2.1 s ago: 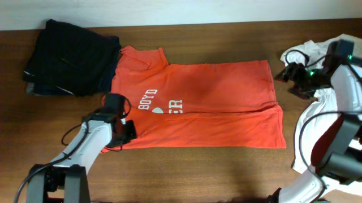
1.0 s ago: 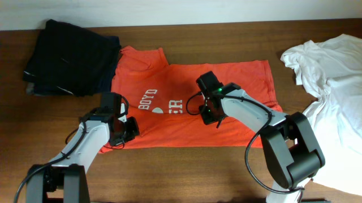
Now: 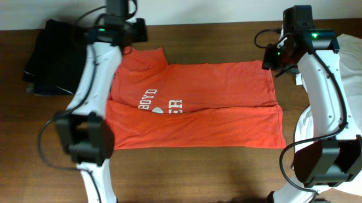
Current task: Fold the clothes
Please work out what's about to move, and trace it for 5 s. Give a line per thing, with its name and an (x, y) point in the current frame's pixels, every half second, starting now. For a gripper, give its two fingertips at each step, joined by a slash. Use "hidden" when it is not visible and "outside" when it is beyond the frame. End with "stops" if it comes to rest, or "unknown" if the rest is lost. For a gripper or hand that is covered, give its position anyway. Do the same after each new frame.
robot's left gripper: (136, 28)/(141, 27) (157, 52)/(157, 52) (178, 26)/(178, 26) (141, 42)/(146, 42) (140, 42)/(152, 44) (129, 47)/(142, 49) (133, 37)/(148, 39) (142, 42)/(144, 42) (142, 42)/(144, 43) (140, 45)/(140, 45) (125, 68)/(125, 68)
robot's right gripper: (265, 64)/(280, 67) (256, 75)/(269, 77) (255, 75)/(269, 77) (255, 77)/(269, 79) (255, 77)/(269, 79) (255, 77)/(269, 79) (255, 77)/(269, 78) (257, 60)/(276, 62) (262, 58)/(274, 59) (265, 65)/(265, 65) (270, 78)/(270, 78)

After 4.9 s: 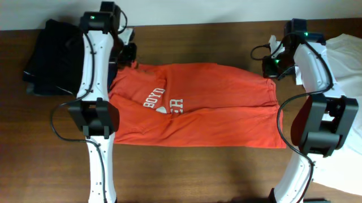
orange-red T-shirt: (192, 107) (191, 112) (190, 117) (189, 122) (189, 116) (189, 110) (189, 105) (189, 105) (190, 107) stops
robot's left gripper: (132, 64)/(132, 64) (116, 91)/(116, 91) (106, 124)/(106, 124) (90, 102)/(113, 98) (134, 122)/(134, 122) (135, 99)/(135, 99) (122, 87)/(122, 87) (127, 95)/(127, 95) (127, 95)/(127, 95) (158, 98)/(158, 98) (154, 101)/(154, 101)
robot's right gripper: (266, 76)/(266, 76) (278, 94)/(278, 94) (284, 123)/(284, 123) (283, 109)/(298, 114) (239, 126)/(239, 126) (243, 107)/(243, 107) (188, 107)/(189, 107) (184, 99)/(185, 99) (191, 114)/(193, 113) (197, 113)/(199, 112) (199, 115)/(201, 115)

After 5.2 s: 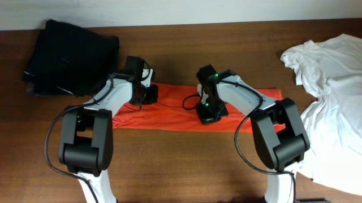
robot's left gripper: (154, 101)/(154, 101) (153, 100)/(153, 100) (153, 101)/(153, 101) (153, 100)/(153, 100) (153, 100)/(153, 100) (146, 85)/(146, 85) (147, 96)/(147, 96) stops
robot's right gripper: (204, 124)/(206, 124) (212, 101)/(213, 101) (207, 106)/(207, 106) (209, 115)/(209, 115) (215, 137)/(215, 137) (190, 105)/(190, 105) (177, 111)/(177, 110) (172, 124)/(172, 124) (164, 115)/(164, 115) (170, 105)/(170, 105) (171, 128)/(171, 128)

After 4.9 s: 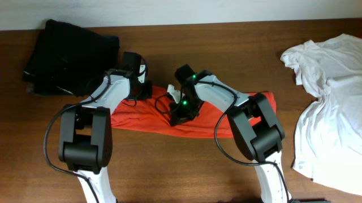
orange-red T-shirt: (191, 113) (184, 113) (184, 113) (184, 113) (187, 112) (200, 108) (212, 106) (198, 106) (192, 106) stops
robot's left gripper: (145, 95)/(145, 95) (126, 43)/(126, 43) (90, 88)/(118, 81) stops
robot's right gripper: (171, 126)/(171, 126) (202, 94)/(208, 93) (281, 119)/(291, 123) (260, 112)/(273, 113) (263, 114)/(276, 114) (292, 112)/(292, 112) (275, 88)/(275, 88) (215, 110)/(215, 110) (204, 100)/(205, 100) (229, 89)/(229, 89) (203, 129)/(204, 129)

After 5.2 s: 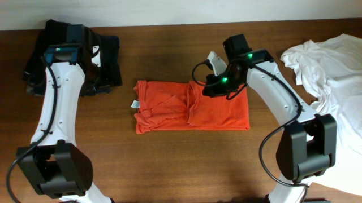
orange-red T-shirt: (192, 106) (192, 106) (191, 106) (191, 106) (191, 106) (190, 106) (189, 106) (187, 106) (180, 106) (178, 107) (189, 110)
robot's left gripper: (90, 89)/(119, 82) (91, 89)/(119, 82) (90, 89)/(119, 82) (92, 80)/(120, 73) (127, 109)/(151, 107) (143, 108)/(144, 108) (129, 106)/(151, 105) (143, 111)/(147, 111) (113, 83)/(114, 83) (173, 100)/(174, 101) (193, 89)/(208, 96)
robot's right gripper: (203, 94)/(204, 94) (196, 102)/(196, 102) (186, 93)/(188, 93) (283, 71)/(310, 80) (303, 75)/(330, 86) stops

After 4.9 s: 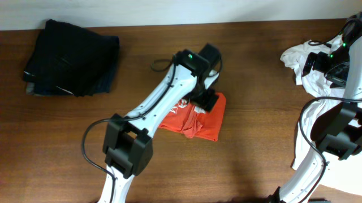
orange-red T-shirt: (189, 110) (189, 110) (189, 110) (189, 108) (189, 108) (192, 109) (202, 113) (207, 116) stops
robot's left gripper: (188, 102)/(209, 112) (119, 63)/(121, 62) (119, 80)/(121, 79) (143, 76)/(143, 76) (142, 78)/(142, 78) (141, 80)/(141, 80) (140, 79)/(140, 79) (198, 108)/(198, 108) (206, 133)/(206, 133) (203, 127)/(203, 127) (218, 142)/(218, 142)
robot's right gripper: (303, 75)/(330, 86) (288, 67)/(310, 80) (185, 105)/(207, 108) (197, 113)/(197, 113) (188, 106)/(201, 107) (195, 108)/(195, 108) (211, 122)/(222, 123) (225, 103)/(225, 103) (229, 106)/(229, 106) stops

